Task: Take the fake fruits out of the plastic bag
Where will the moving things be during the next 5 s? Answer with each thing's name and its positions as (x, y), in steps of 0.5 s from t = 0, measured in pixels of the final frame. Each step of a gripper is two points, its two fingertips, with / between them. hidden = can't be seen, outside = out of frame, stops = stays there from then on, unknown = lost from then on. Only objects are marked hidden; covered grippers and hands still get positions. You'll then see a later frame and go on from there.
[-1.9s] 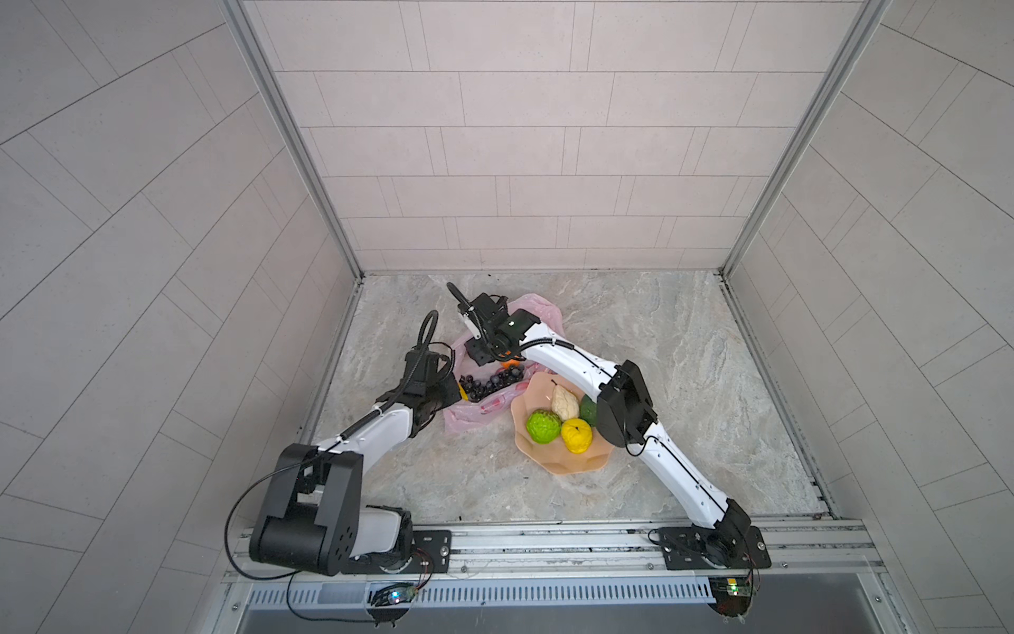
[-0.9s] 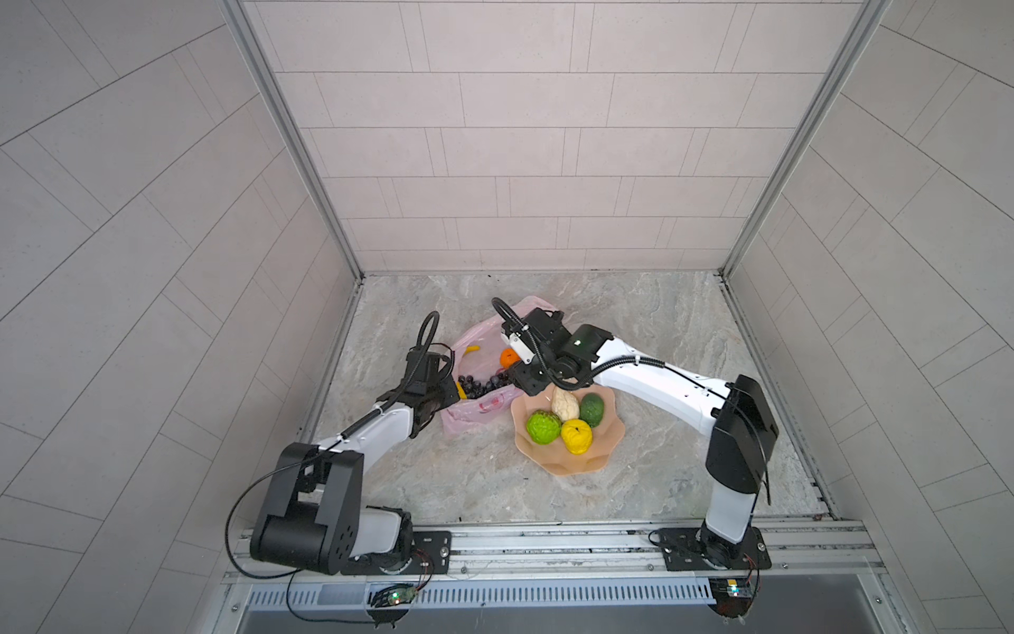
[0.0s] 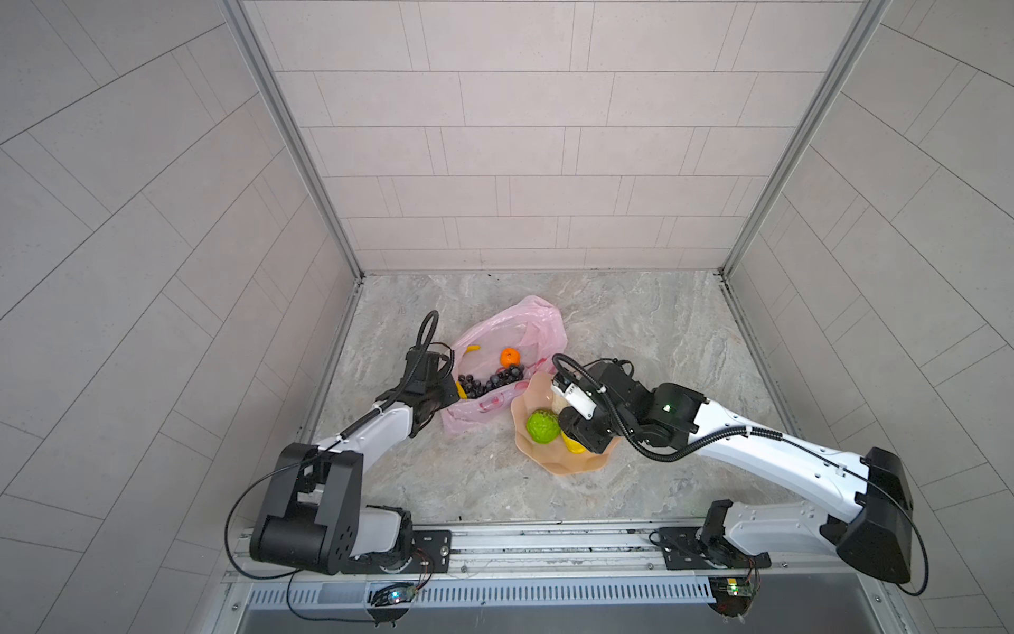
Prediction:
dark avocado: (578, 426) (585, 441) (572, 450) (565, 453) stops
right gripper: (569, 434)/(581, 418) (575, 449)/(588, 433) (563, 458)/(575, 441) (557, 461)/(568, 444) (560, 462)/(571, 443) (566, 464)/(577, 443) (570, 464)/(582, 440) (570, 453)/(583, 432) (570, 441)/(584, 423) (521, 395)/(535, 381) (501, 371)/(518, 362)

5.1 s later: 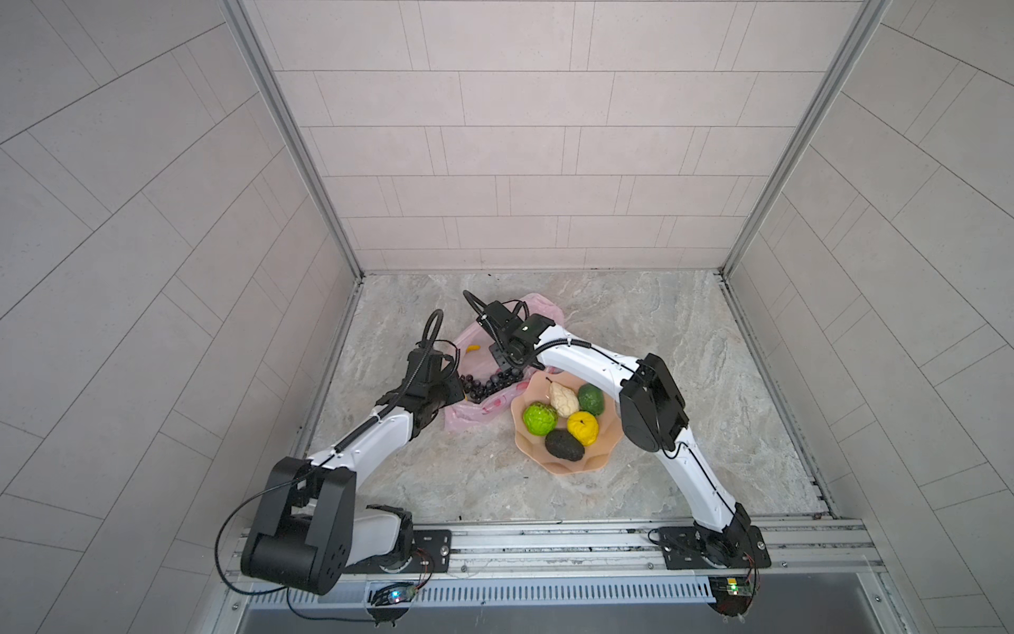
right gripper: (499, 368)/(517, 360) (500, 366)/(517, 357) (501, 366)/(517, 357) (511, 372)/(527, 363) (547, 399)/(563, 389) (565, 419)/(581, 408) (562, 425)/(578, 413) (559, 431)/(575, 418) (558, 431)/(577, 417) (556, 431)/(577, 415) (542, 411)/(559, 398)

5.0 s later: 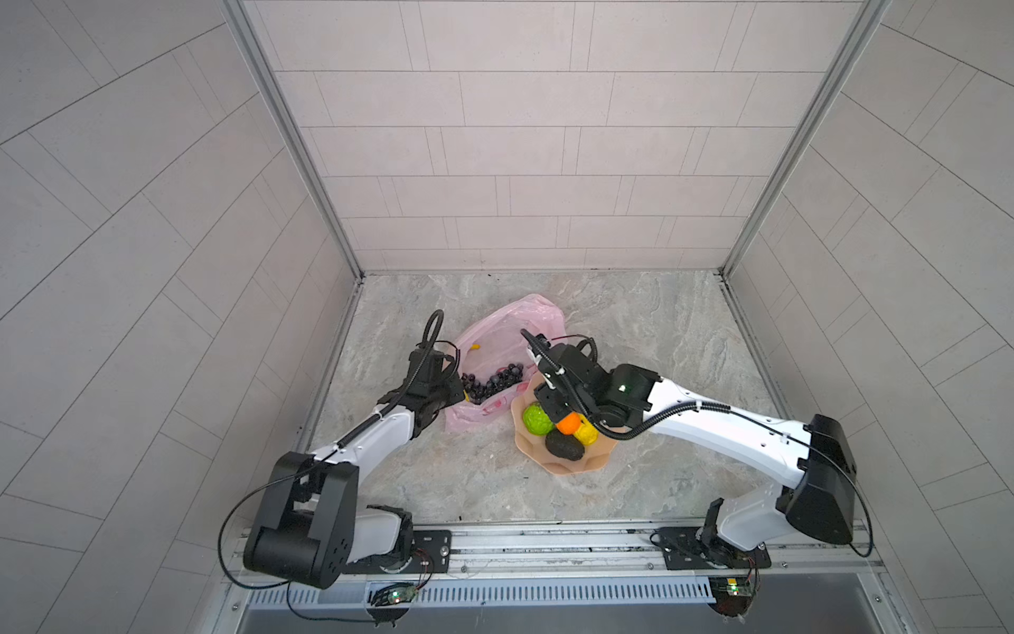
pink plastic bag: (504, 360) (503, 362) (496, 365) (493, 365) (489, 365) stops
yellow banana: (459, 374) (459, 375) (453, 377) (450, 377) (446, 380) (444, 383) (447, 382) (453, 374) (459, 374) (485, 380) (515, 393)
left gripper: (456, 399)/(461, 395) (454, 402)/(459, 397) (442, 403)/(447, 398) (437, 403)/(442, 398) stops
right gripper: (542, 411)/(559, 398) (508, 391)/(523, 379) (477, 384)/(491, 371) (471, 369)/(485, 358) (446, 388)/(458, 377) (438, 393)/(452, 382) (441, 391)/(454, 379) (444, 377)/(456, 368) (452, 379)/(464, 369) (479, 387)/(492, 376) (512, 403)/(524, 392)

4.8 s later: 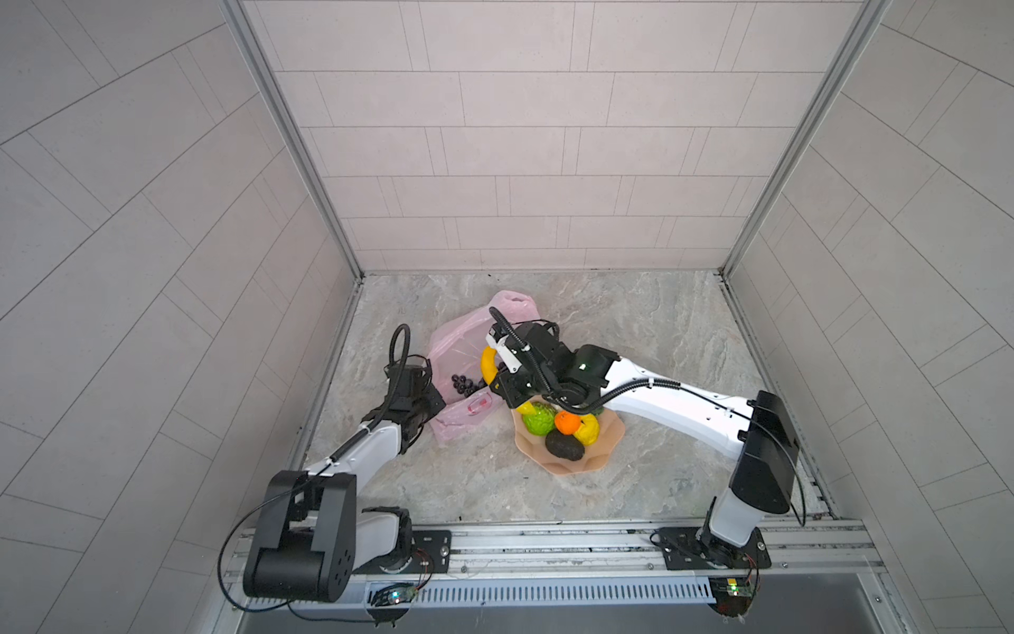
yellow banana: (501, 384) (535, 407) (542, 432) (544, 446) stops
left gripper: (436, 409)/(440, 404) (437, 409)/(442, 404) (437, 409)/(442, 404) (437, 409)/(442, 404) (437, 409)/(442, 404) (438, 409)/(443, 404) (440, 408)/(445, 404) (442, 410)/(447, 406) (445, 425)/(449, 420) (444, 435)/(448, 430) (430, 422)/(435, 417)
right gripper: (496, 391)/(509, 380) (535, 420)/(548, 409) (541, 443)/(552, 430) (542, 456)/(552, 442) (540, 456)/(549, 441) (542, 456)/(553, 441) (535, 441)/(548, 425) (517, 406)/(531, 394) (495, 393)/(510, 383) (491, 394)/(503, 384) (489, 385)/(498, 378)

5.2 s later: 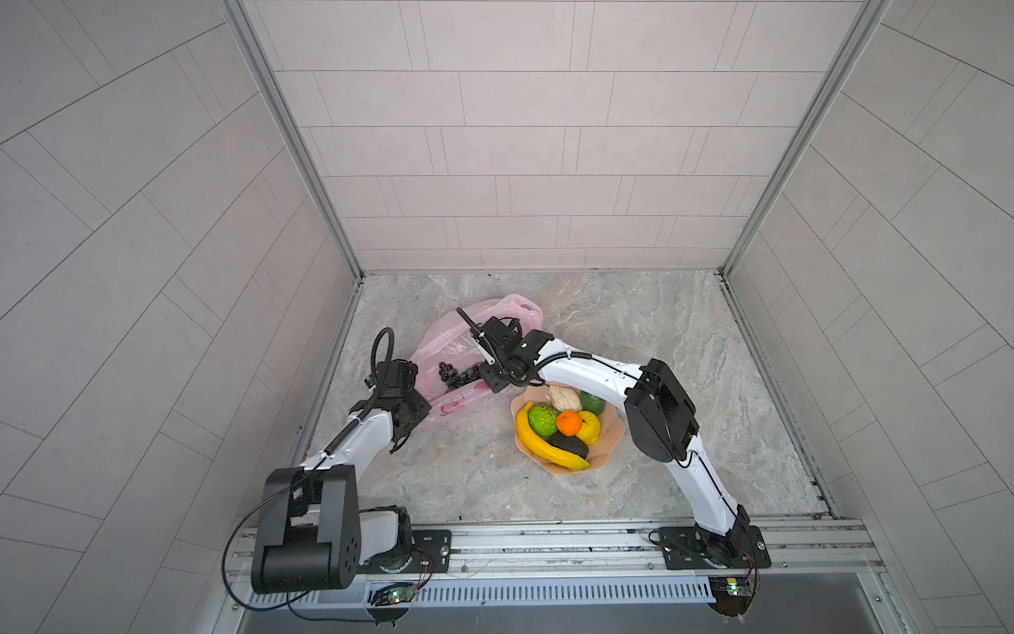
left gripper: (421, 414)/(426, 409) (420, 412)/(425, 407) (421, 412)/(425, 407) (427, 413)/(432, 408) (444, 417)/(449, 412) stops
right gripper: (486, 380)/(494, 372) (486, 368)/(494, 360) (495, 385)/(504, 376) (492, 378)/(502, 368) (489, 366)/(500, 358) (485, 364)/(496, 356) (481, 367)/(493, 359) (468, 373)/(480, 364) (464, 380)/(477, 371) (467, 386)/(479, 377) (467, 390)/(478, 382)

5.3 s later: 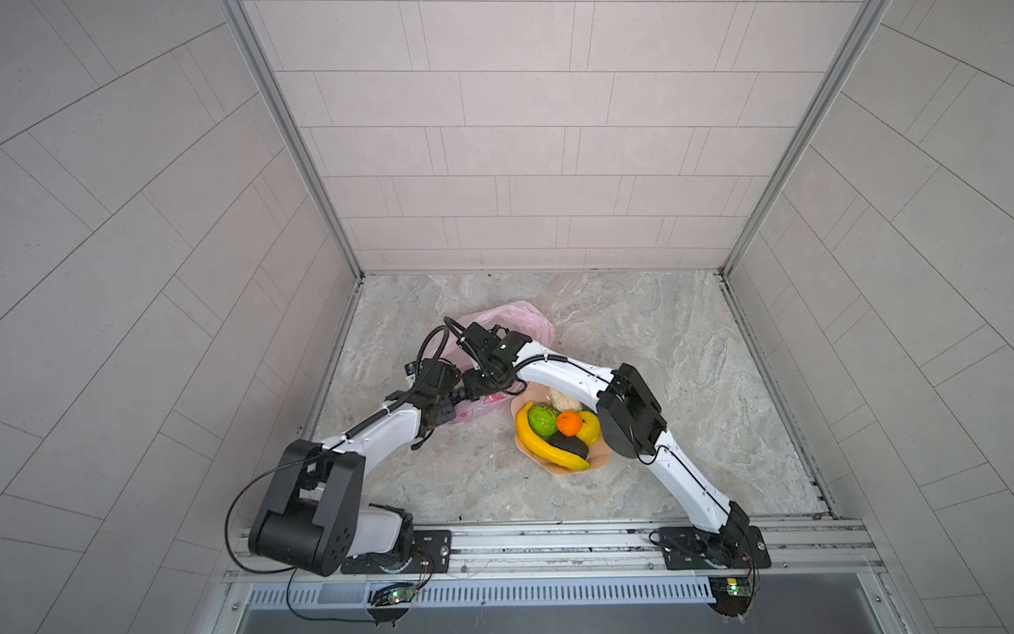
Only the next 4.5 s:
bunch of dark grapes: (471, 388) (468, 381) (467, 373) (475, 367) (512, 373) (549, 379) (583, 392) (600, 429) stops
right gripper: (467, 393)/(477, 385) (463, 380)/(468, 376) (465, 365)/(470, 361) (477, 353)/(482, 348) (518, 361)/(523, 355) (560, 368)/(563, 361) (597, 383)/(600, 375) (611, 420)/(615, 412) (604, 426)/(610, 417) (600, 426)/(610, 414)

